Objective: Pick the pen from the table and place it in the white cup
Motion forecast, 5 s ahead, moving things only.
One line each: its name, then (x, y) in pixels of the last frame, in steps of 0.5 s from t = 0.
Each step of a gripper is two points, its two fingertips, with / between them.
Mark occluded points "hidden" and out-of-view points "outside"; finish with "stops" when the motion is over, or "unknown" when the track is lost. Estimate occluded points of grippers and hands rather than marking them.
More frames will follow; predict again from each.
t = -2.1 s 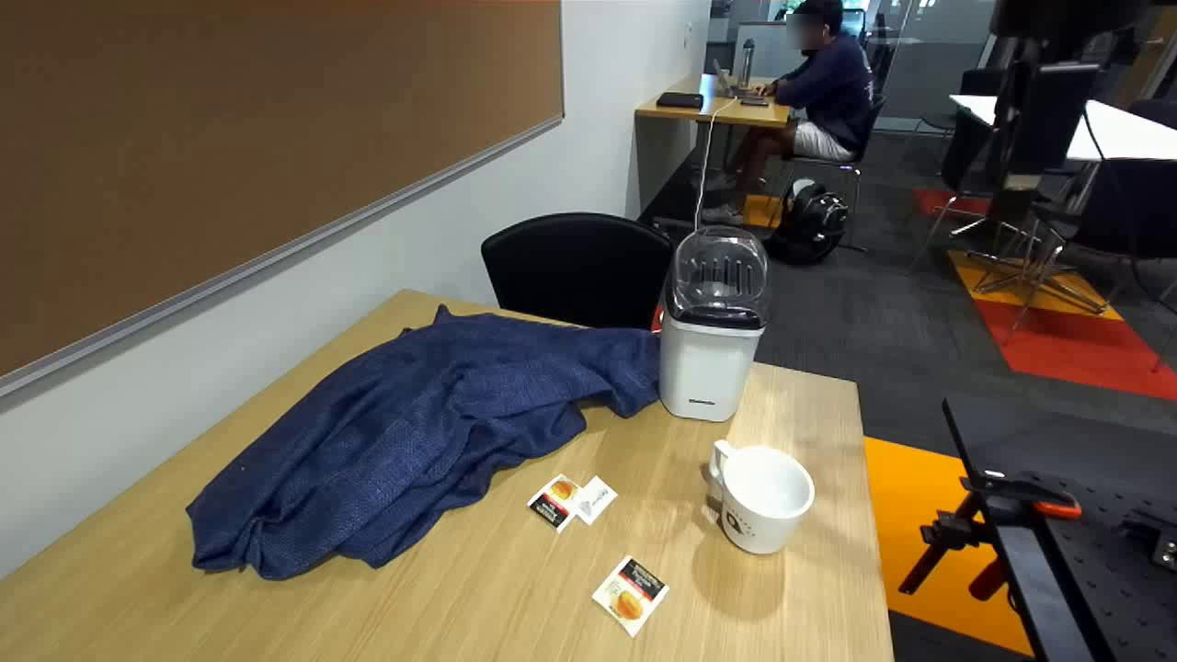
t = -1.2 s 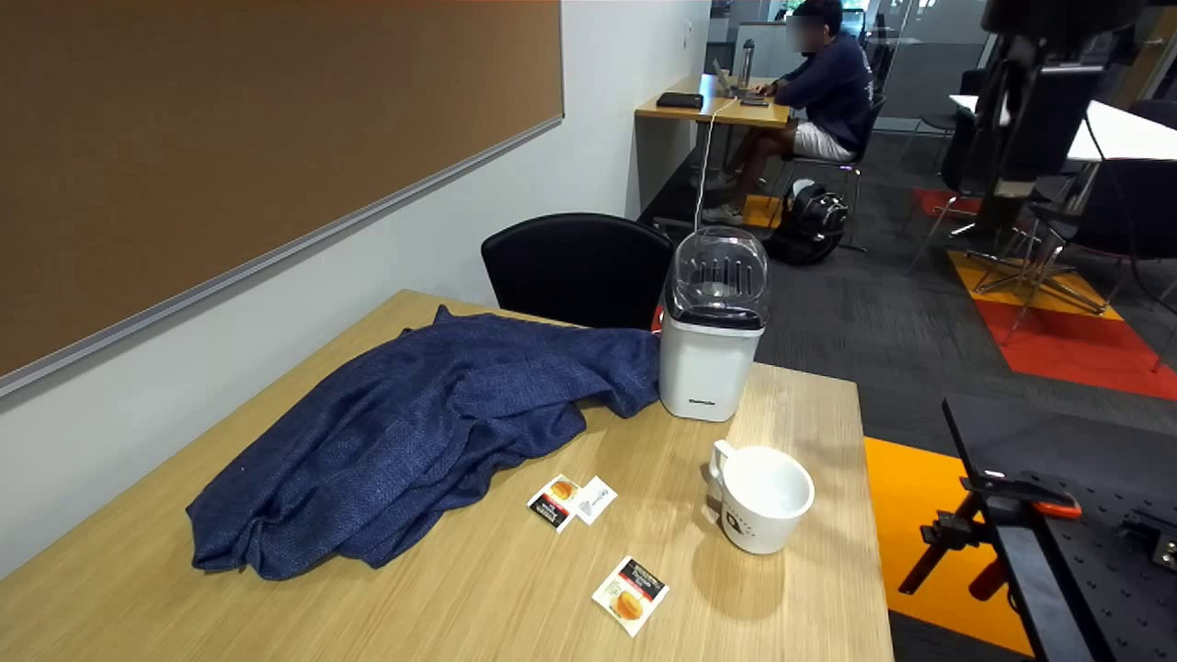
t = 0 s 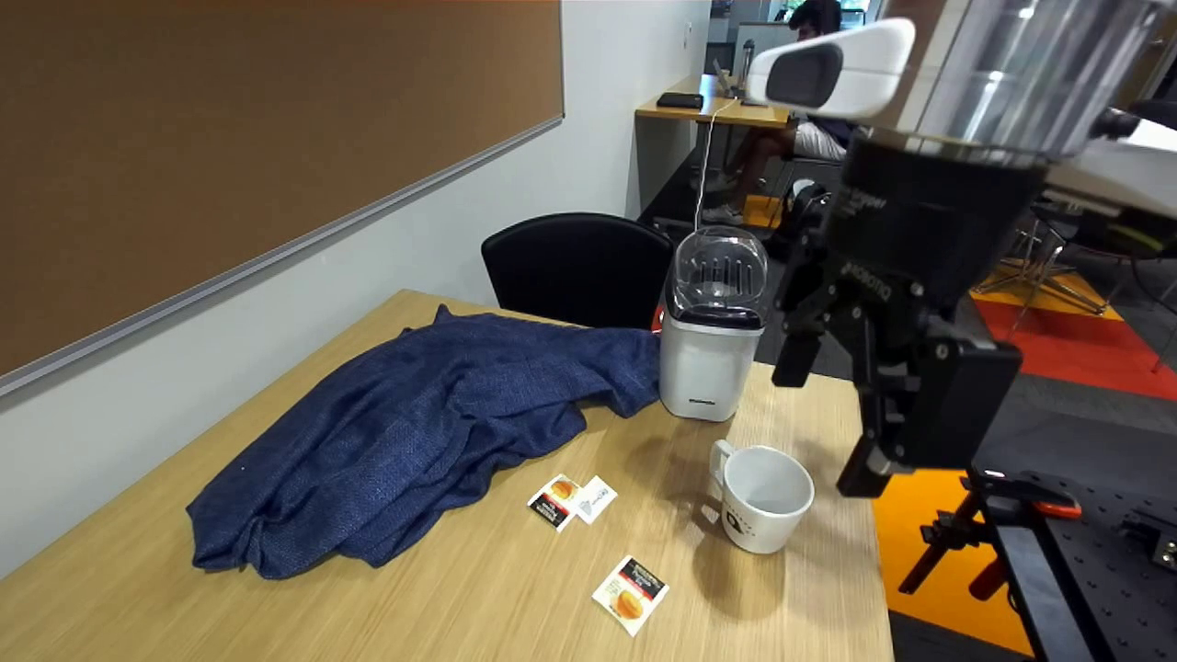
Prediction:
gripper: (783, 384)/(849, 481) (730, 515)/(793, 645) (734, 578)/outside (732, 580)/outside (740, 623)/outside (725, 618)/outside (706, 653)/outside outside outside outside outside

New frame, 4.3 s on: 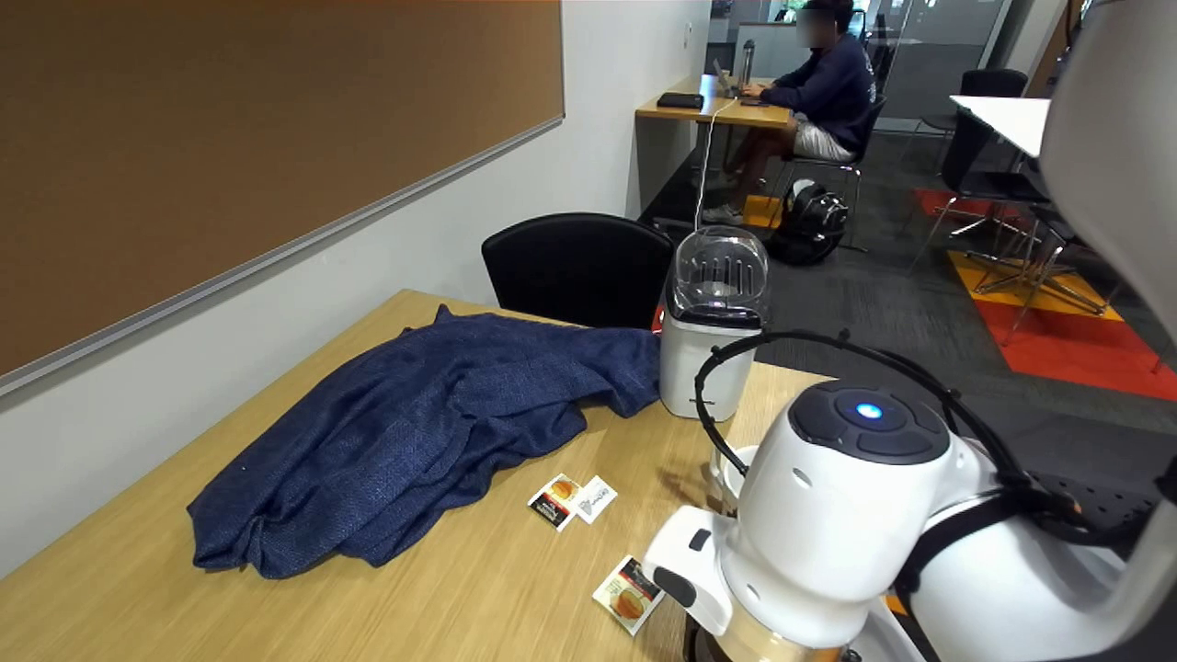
dark blue pen: hidden hidden hidden (627, 604) (627, 536) (628, 474) (636, 484) (616, 429) (622, 426) (630, 427) (666, 412)
gripper: outside outside outside (606, 576)/(605, 589) (594, 463)/(591, 474) (603, 452)/(598, 463) (608, 461)/(603, 472) (601, 410)/(594, 418) (608, 395)/(600, 401) (618, 407)/(610, 414) (637, 387)/(631, 395)

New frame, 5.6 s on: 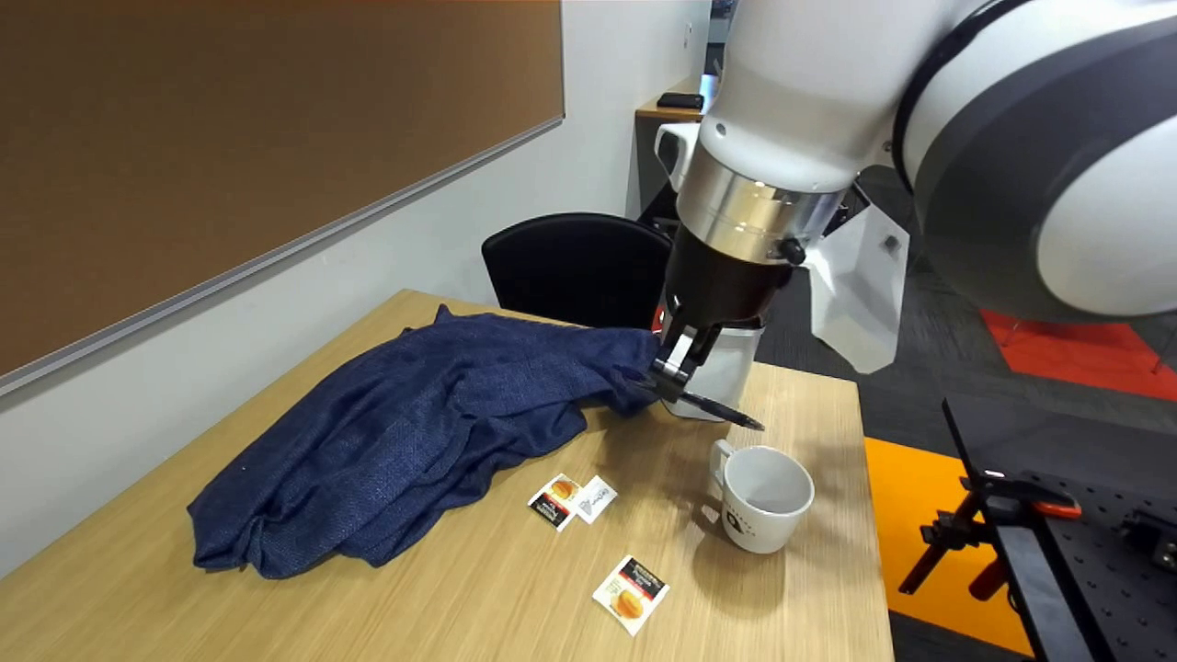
dark blue pen: (697, 403) (700, 380) (655, 383) (606, 390) (574, 387) (568, 353) hidden hidden hidden hidden hidden
gripper: (667, 383)/(663, 391) (673, 365)/(669, 373) (628, 370)/(623, 378) (585, 385)/(580, 393) (560, 385)/(553, 393) (559, 337)/(550, 344) (609, 336)/(599, 341) (702, 336)/(690, 339) (724, 339)/(713, 341) (749, 353)/(738, 355) (747, 375)/(736, 377)

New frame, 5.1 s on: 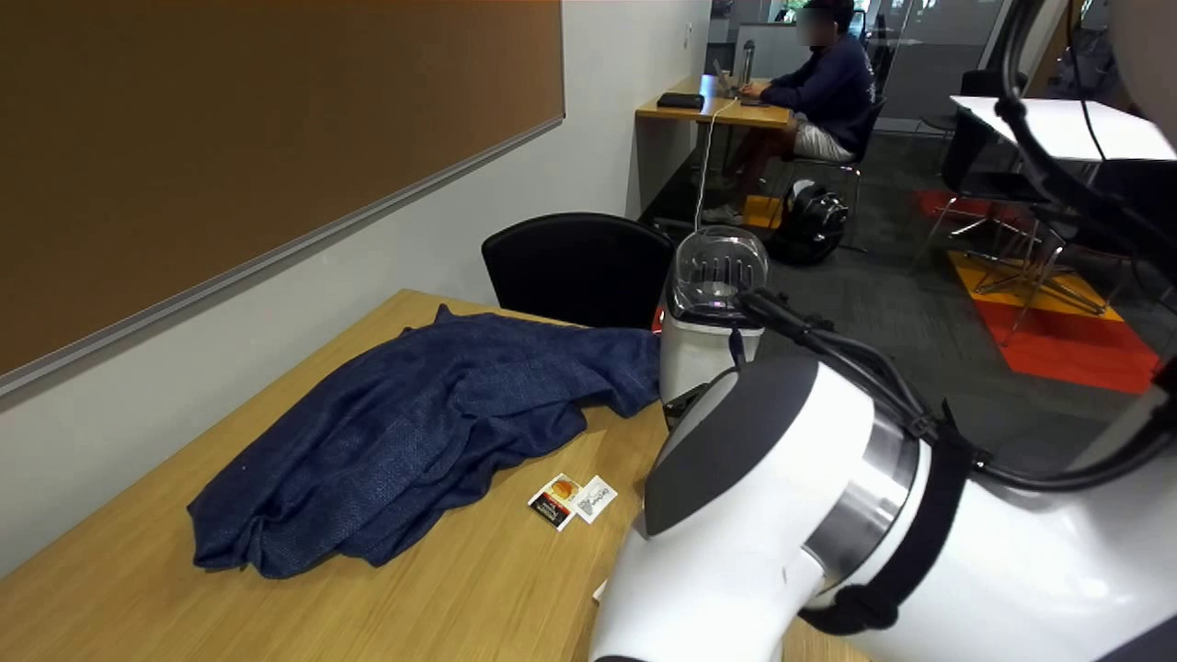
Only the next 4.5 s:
gripper: (747, 378)/(736, 379) (746, 399)/(736, 400) (754, 420)/(721, 425) (771, 423)/(694, 434) (768, 379)/(683, 385) (791, 307)/(695, 306) (804, 275)/(702, 272) (735, 287)/(643, 300) (675, 317)/(596, 349) (667, 357)/(598, 407)

